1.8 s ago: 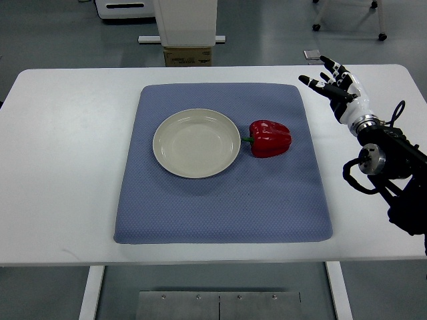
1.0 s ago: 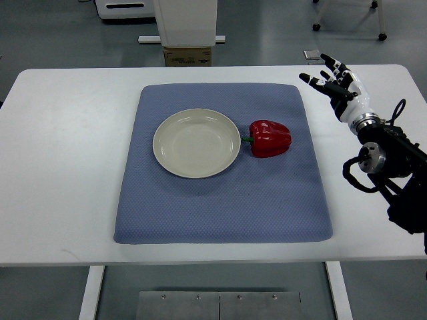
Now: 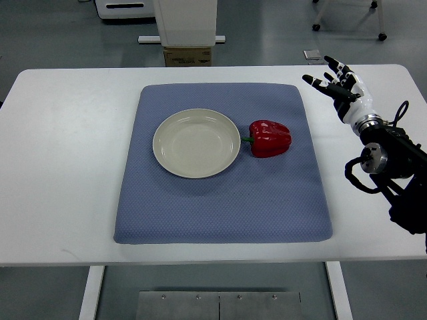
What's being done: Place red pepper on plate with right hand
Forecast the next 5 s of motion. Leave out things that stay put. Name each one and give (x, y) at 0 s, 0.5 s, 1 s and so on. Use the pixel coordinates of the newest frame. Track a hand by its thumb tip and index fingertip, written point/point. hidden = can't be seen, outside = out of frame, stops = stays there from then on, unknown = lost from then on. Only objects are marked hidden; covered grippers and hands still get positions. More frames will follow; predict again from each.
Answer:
red bell pepper: (269, 139) (269, 139) (269, 139) (269, 139) (269, 139) (269, 139) (269, 139) (269, 139) (268, 139) (267, 138) (260, 118)
five-fingered robot hand: (303, 77)/(325, 57) (303, 73)/(325, 53) (294, 76)/(313, 51) (284, 80)/(300, 50) (261, 108)/(261, 65) (262, 132)/(252, 89) (265, 151)/(246, 110) (271, 158)/(252, 119) (273, 156)/(255, 120) (271, 154)/(254, 121) (263, 134)/(247, 100)

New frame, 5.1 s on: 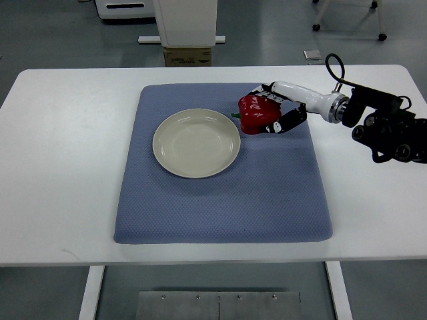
red bell pepper: (258, 115) (218, 117) (203, 122) (194, 128) (192, 134) (194, 140) (200, 141) stops
five-fingered robot hand: (262, 130)/(246, 97) (220, 133)/(204, 99) (205, 138)/(190, 104) (197, 143)/(182, 110) (194, 149)/(180, 115) (196, 152)/(181, 119) (196, 154)/(180, 114) (218, 124)/(211, 82) (258, 88)/(269, 53) (284, 71)/(304, 46) (295, 68)/(317, 50)

